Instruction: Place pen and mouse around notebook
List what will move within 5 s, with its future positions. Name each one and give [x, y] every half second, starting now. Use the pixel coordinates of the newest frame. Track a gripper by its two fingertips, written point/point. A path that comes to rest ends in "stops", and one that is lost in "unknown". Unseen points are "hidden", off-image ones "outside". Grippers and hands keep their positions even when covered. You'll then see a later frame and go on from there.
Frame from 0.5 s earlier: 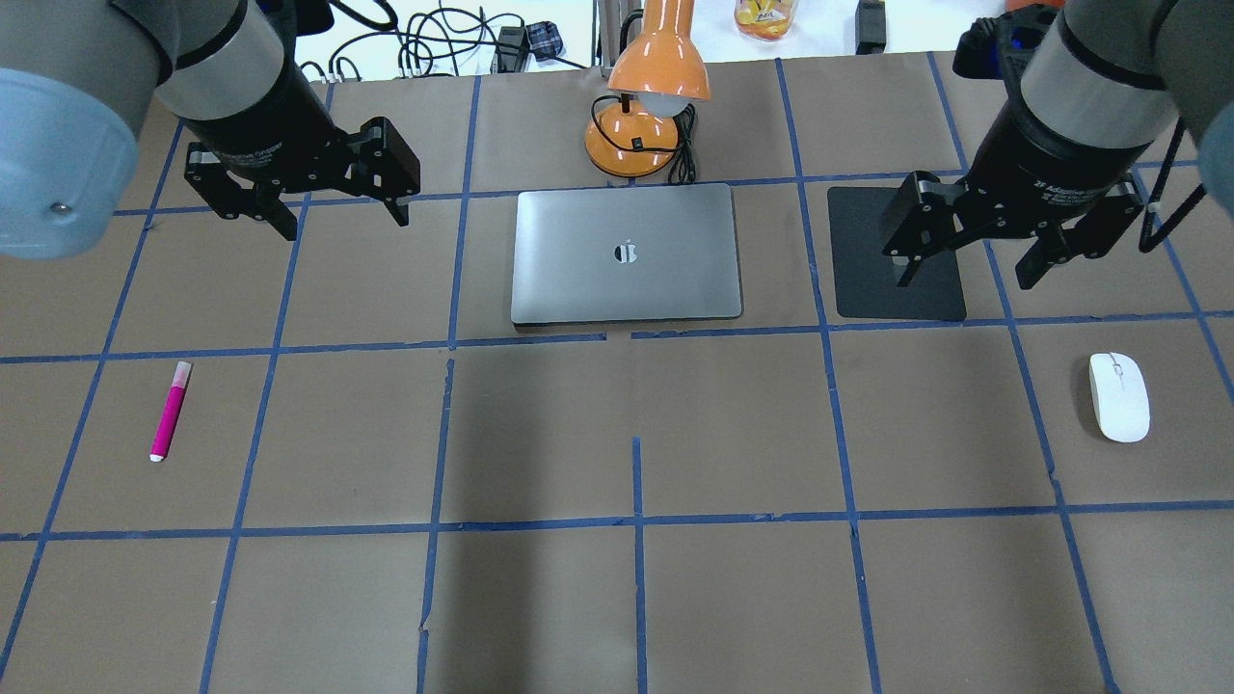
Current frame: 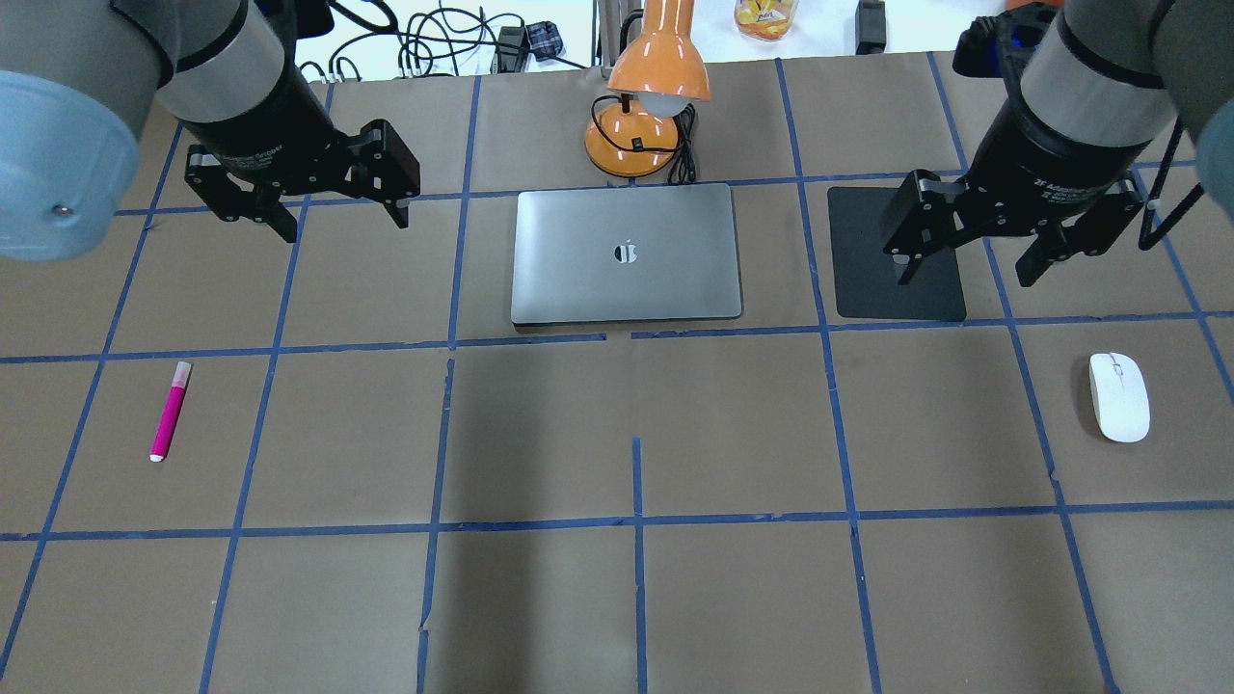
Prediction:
pink pen: [170, 411] [170, 411] [170, 411] [170, 411] [170, 411] [170, 411] [174, 412] [195, 403] [301, 370] [441, 366] [516, 391]
robot's left gripper: [300, 233]/[401, 220] [295, 246]/[393, 236] [238, 270]/[325, 264] [192, 315]/[266, 307] [169, 363]/[231, 367] [151, 389]/[211, 394] [171, 396]/[197, 398] [191, 391]/[202, 391] [291, 350]/[303, 346] [463, 357]/[473, 349] [582, 398]/[588, 387]
robot's right gripper: [902, 276]/[1014, 278] [922, 283]/[1033, 286] [1067, 284]/[1175, 290] [1112, 321]/[1207, 328] [1098, 346]/[1182, 357] [1088, 359]/[1168, 371] [1082, 364]/[1159, 375] [1076, 375]/[1153, 387] [1069, 387]/[1145, 399] stops

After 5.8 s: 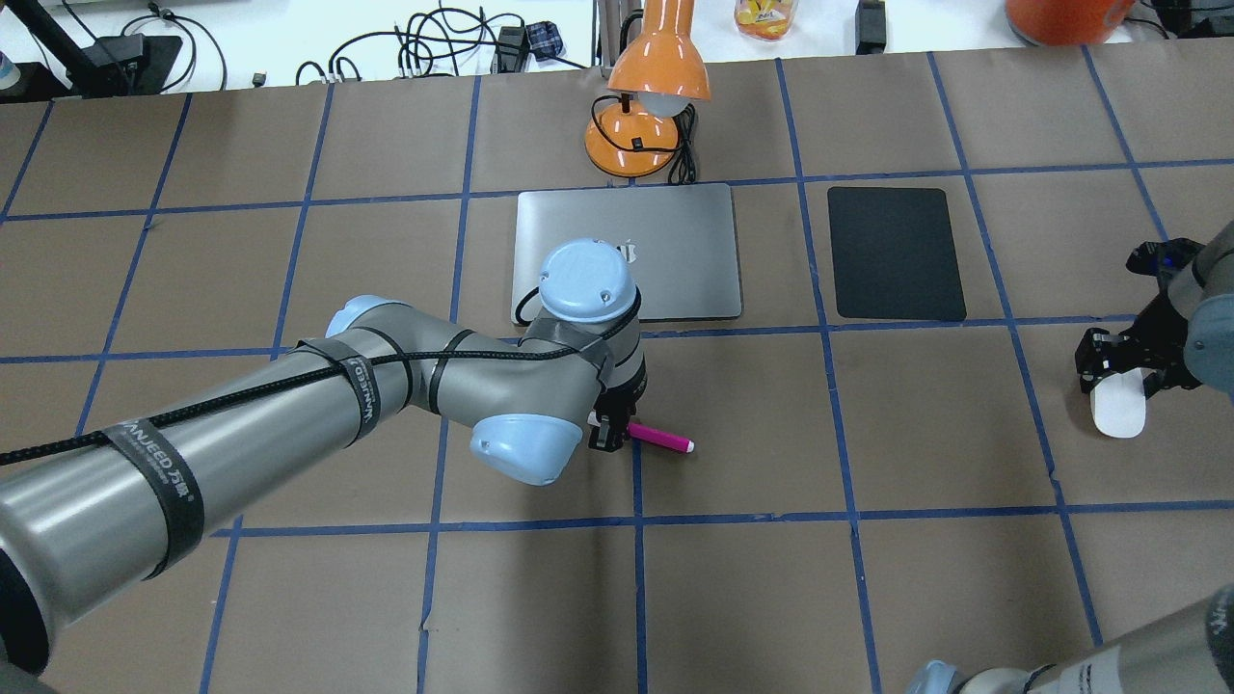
white computer mouse: [1118, 395] [1127, 350] [1068, 286] [973, 231] [914, 221] [904, 229] stops
robot's left gripper: [621, 431]/[625, 414] [579, 402]/[606, 342] [445, 327]/[517, 282] [329, 257]/[423, 252] [309, 235]/[405, 238] [304, 226]/[400, 228] stops
robot's right gripper: [1087, 386]/[1137, 394] [1100, 344]/[1152, 350] [1039, 278]/[1088, 280] [944, 225]/[989, 223] [885, 213]/[927, 213] [878, 223]/[920, 222] [871, 216]/[934, 215] [895, 197]/[967, 196] [910, 207]/[1003, 207] [904, 243]/[1010, 246] [904, 261]/[1010, 265]

